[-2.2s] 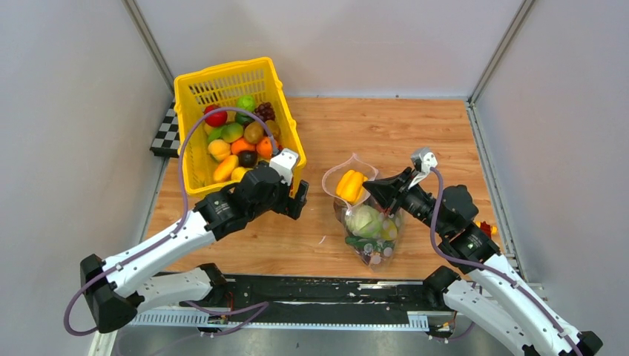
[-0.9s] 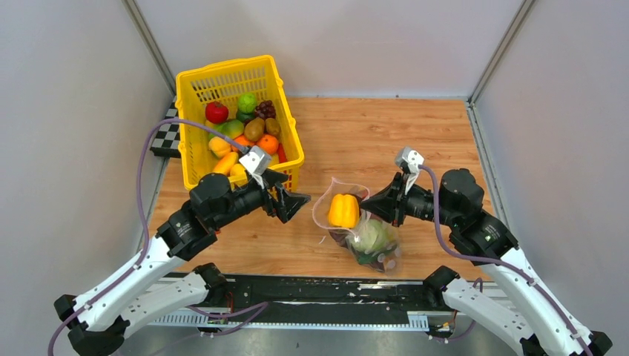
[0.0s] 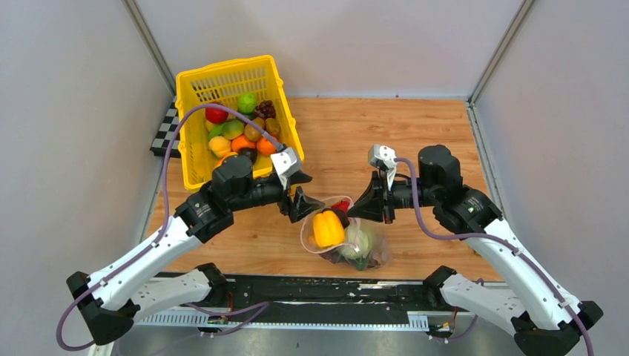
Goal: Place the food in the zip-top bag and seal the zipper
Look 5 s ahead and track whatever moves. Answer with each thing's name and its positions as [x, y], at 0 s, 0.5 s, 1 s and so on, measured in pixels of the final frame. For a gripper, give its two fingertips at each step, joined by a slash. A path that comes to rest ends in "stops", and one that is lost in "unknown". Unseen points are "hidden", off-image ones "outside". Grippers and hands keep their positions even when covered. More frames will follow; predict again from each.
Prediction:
clear zip-top bag of toy food: [346, 235] [343, 233] [340, 228] [336, 223] [332, 221] [329, 219] [330, 218] [340, 217] [336, 216] [329, 211] [323, 208]
robot's left gripper: [313, 180]/[324, 204] [324, 197]/[325, 201] [322, 189]/[322, 189] [318, 180]/[318, 180] [315, 179]/[315, 179] [314, 179]/[314, 179] [314, 179]/[314, 179] [306, 179]/[306, 179] [305, 198]/[305, 198] [292, 204]/[292, 204] [284, 193]/[290, 198]
robot's right gripper: [347, 212]/[347, 212] [346, 214]/[346, 213] [357, 213]/[363, 194] [360, 231]/[366, 210] [337, 264]/[340, 240] [334, 241]/[337, 232] [337, 235]/[337, 234] [373, 217]/[373, 217] [380, 205]/[381, 205] [364, 190]/[365, 190] [356, 183]/[356, 182]

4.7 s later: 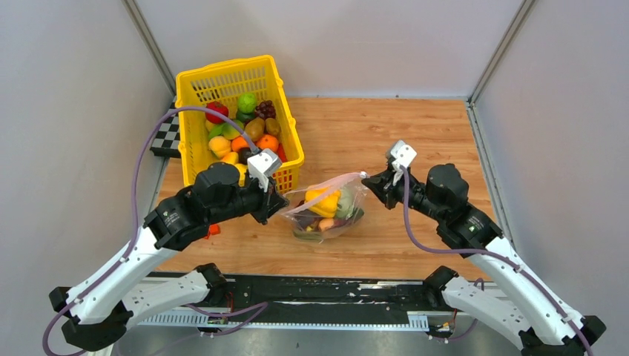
robot's left gripper: [288, 201]/[288, 201] [276, 182]/[291, 195] [289, 158]/[306, 181] [346, 168]/[356, 194] [355, 170]/[360, 188] [356, 178]/[359, 189] [358, 186]/[358, 186] [351, 187]/[351, 187] [331, 192]/[331, 192] [335, 197]/[335, 197] [337, 198]/[337, 198]
robot's right gripper: [363, 180]/[363, 180] [355, 183]/[355, 183] [354, 183]/[354, 182] [354, 185]/[354, 185] [353, 188]/[353, 187] [353, 188]/[353, 187] [353, 188]/[353, 187] [356, 186]/[356, 186] [359, 187]/[359, 186] [350, 207]/[355, 187] [346, 197]/[346, 196]

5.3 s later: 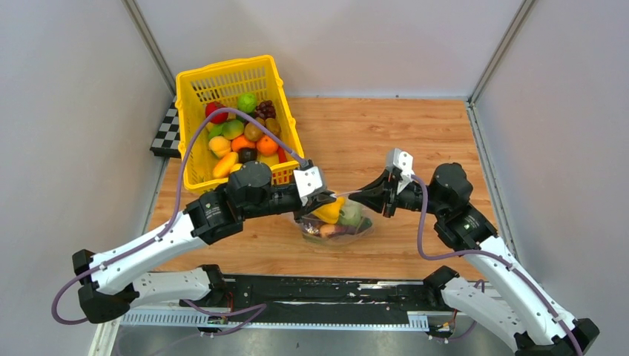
clear zip-top bag of toy food: [334, 217] [338, 218] [343, 215] [342, 216] [340, 218] [341, 219] [345, 217] [351, 201] [364, 172] [356, 200] [353, 215]
robot's left gripper: [335, 196]/[335, 197] [324, 196]/[324, 196] [313, 195]/[313, 195] [319, 200]/[320, 200] [324, 200]/[324, 200] [325, 200]/[325, 200] [321, 196]/[321, 196] [300, 181]/[314, 204] [291, 173]/[312, 201] [282, 171]/[305, 197] [281, 169]/[306, 192]
robot's right gripper: [350, 194]/[350, 193] [356, 188]/[356, 187] [366, 181]/[366, 181] [349, 198]/[356, 173] [339, 201]/[342, 177] [337, 197]/[338, 191] [345, 191]/[345, 191] [356, 181]/[357, 180] [367, 133]/[368, 132] [348, 208]/[349, 205] [351, 207]/[360, 185]

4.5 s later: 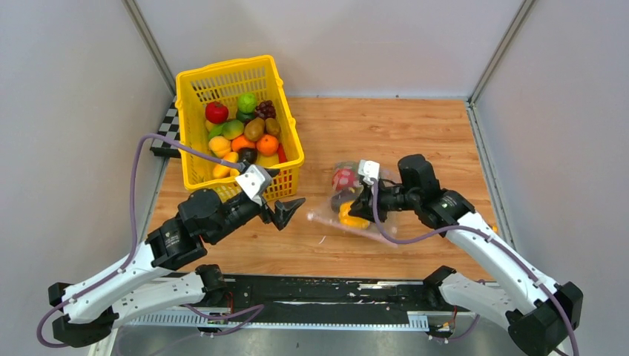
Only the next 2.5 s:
clear zip-top bag of toy food: [356, 203] [353, 216] stops
robot's left gripper: [282, 171]/[305, 197] [279, 168]/[305, 190] [232, 144]/[265, 150] [195, 143]/[225, 136] stops
robot's right gripper: [348, 213]/[350, 207] [352, 200]/[364, 179] [385, 164]/[416, 157] [416, 146]/[448, 150] [413, 140]/[444, 144] [413, 135]/[445, 140]

